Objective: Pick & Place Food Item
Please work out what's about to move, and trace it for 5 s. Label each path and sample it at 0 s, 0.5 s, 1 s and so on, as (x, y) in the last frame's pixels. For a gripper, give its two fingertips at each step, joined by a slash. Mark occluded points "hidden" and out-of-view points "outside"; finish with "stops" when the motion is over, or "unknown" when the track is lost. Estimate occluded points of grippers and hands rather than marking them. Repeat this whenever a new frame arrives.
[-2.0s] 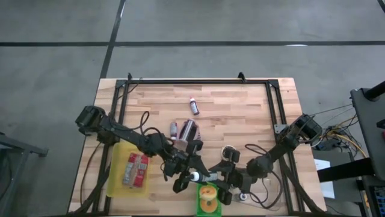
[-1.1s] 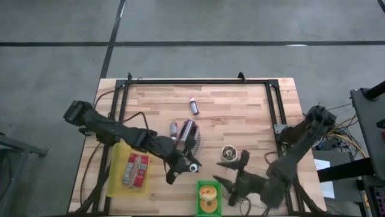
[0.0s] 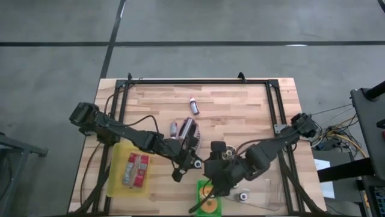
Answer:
blue-capped bottle: (197, 163) (198, 163) (198, 163) (198, 163) (198, 163) (198, 163) (198, 163) (198, 163) (209, 170) (223, 177) (235, 183)
robot's left gripper: (203, 163)/(201, 167) (204, 162)/(202, 167) (204, 162)/(202, 167) (204, 162)/(202, 167) (204, 162)/(202, 167) (204, 162)/(202, 167) (204, 162)/(202, 167) (203, 161)/(195, 177) (197, 158)/(189, 174) (189, 143)/(184, 162) (177, 136)/(175, 154)
robot's right gripper: (205, 174)/(204, 163) (203, 171)/(203, 161) (200, 170)/(199, 159) (199, 170)/(198, 159) (198, 168)/(197, 160) (198, 166)/(197, 162) (198, 166)/(197, 161) (198, 166)/(197, 161) (205, 171)/(205, 166) (219, 168)/(219, 163) (234, 169)/(235, 165)

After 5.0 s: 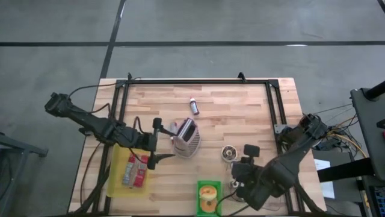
blue-capped bottle: (235, 183) hidden hidden hidden (243, 177) stops
robot's left gripper: (178, 136)/(176, 155) (168, 131)/(166, 149) (167, 130)/(166, 148) (167, 130)/(166, 148) (167, 130)/(166, 148) (167, 130)/(166, 148) (167, 130)/(166, 148) (167, 130)/(166, 148) (167, 130)/(166, 148) (167, 130)/(166, 148) (165, 121)/(169, 136)
robot's right gripper: (233, 168)/(234, 164) (245, 180)/(247, 175) (245, 183)/(246, 179) (243, 182)/(244, 178) (241, 178)/(243, 175) (242, 177)/(243, 173) (242, 178)/(244, 174) (242, 178)/(245, 171) (241, 178)/(244, 171) (241, 168)/(244, 160) (241, 164)/(244, 157)

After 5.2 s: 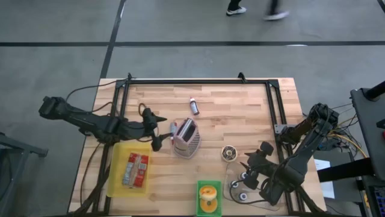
red-capped bottle: (174, 131) (174, 131) (174, 131) hidden hidden (170, 130) (171, 125) (172, 114) (174, 122) (177, 131) (179, 139)
robot's left gripper: (167, 119)/(172, 133) (165, 113)/(173, 123) (168, 118)/(176, 128) (170, 124)/(178, 133) (170, 125)/(177, 132) (173, 128)/(174, 129) (174, 124)/(175, 125) (174, 111)/(175, 112) (175, 114)/(176, 116) (180, 118)/(180, 120) (182, 137)/(182, 140)
robot's right gripper: (241, 162)/(245, 154) (240, 160)/(244, 152) (240, 160)/(244, 151) (240, 160)/(244, 151) (240, 160)/(244, 151) (240, 160)/(244, 152) (240, 160)/(244, 151) (237, 155)/(241, 146) (235, 148)/(240, 140) (225, 147)/(229, 138) (201, 158)/(202, 148)

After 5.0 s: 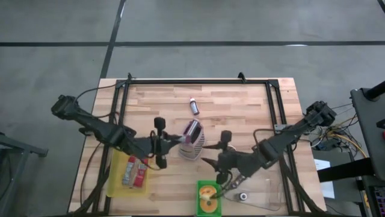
red-capped bottle: (179, 139) (180, 142) (180, 144) (180, 144) (180, 145) (181, 146) (181, 146) (182, 147) (182, 147) (180, 147) (178, 148)
robot's left gripper: (182, 137)/(182, 140) (181, 145)/(181, 147) (181, 144)/(181, 146) (181, 145)/(181, 147) (182, 145)/(182, 147) (182, 145)/(182, 147) (182, 145)/(182, 147) (181, 145)/(181, 147) (182, 145)/(181, 147) (180, 137)/(180, 154) (167, 132)/(167, 154)
robot's right gripper: (201, 158)/(202, 148) (193, 154)/(194, 144) (192, 153)/(192, 142) (191, 153)/(192, 139) (188, 154)/(189, 139) (186, 153)/(186, 141) (183, 155)/(183, 142) (182, 152)/(182, 146) stops

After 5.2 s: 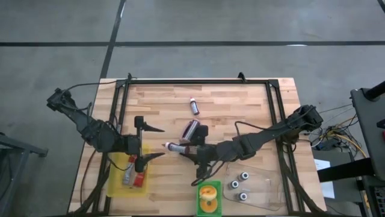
red-capped bottle: (177, 148) (190, 140) (192, 149) (189, 151) (188, 150) (187, 147) (186, 145) (185, 145) (181, 143) (174, 143) (171, 149)
robot's left gripper: (165, 131)/(165, 153) (159, 131)/(159, 153) (162, 137)/(160, 160) (171, 136)/(171, 159) (184, 134)/(182, 158) (190, 135)/(187, 158) (190, 139)/(188, 152) (190, 141)/(189, 147) (189, 138)/(188, 143) (178, 136)/(177, 140) (174, 147)/(174, 151)
robot's right gripper: (180, 152)/(180, 146) (193, 145)/(195, 138) (199, 155)/(200, 148) (194, 155)/(195, 148) (194, 153)/(195, 146) (191, 149)/(192, 142) (190, 149)/(191, 142) (190, 149)/(191, 142) (186, 152)/(187, 139) (182, 158)/(183, 146) (185, 161)/(184, 150)

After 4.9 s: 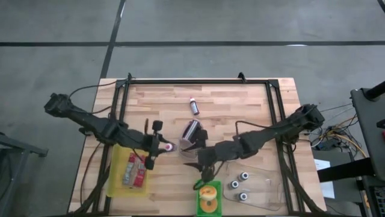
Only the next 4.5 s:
red-capped bottle: (170, 147) (174, 156) (179, 160) (181, 161) stops
robot's left gripper: (175, 144)/(174, 149) (178, 154)/(177, 158) (183, 159)/(182, 163) (186, 159)/(184, 163) stops
robot's right gripper: (184, 162)/(183, 151) (188, 164)/(186, 152) (188, 167)/(186, 156) (186, 167)/(185, 155) (185, 166)/(184, 155) (183, 167)/(181, 156) (182, 168)/(180, 157) (181, 167)/(180, 161) stops

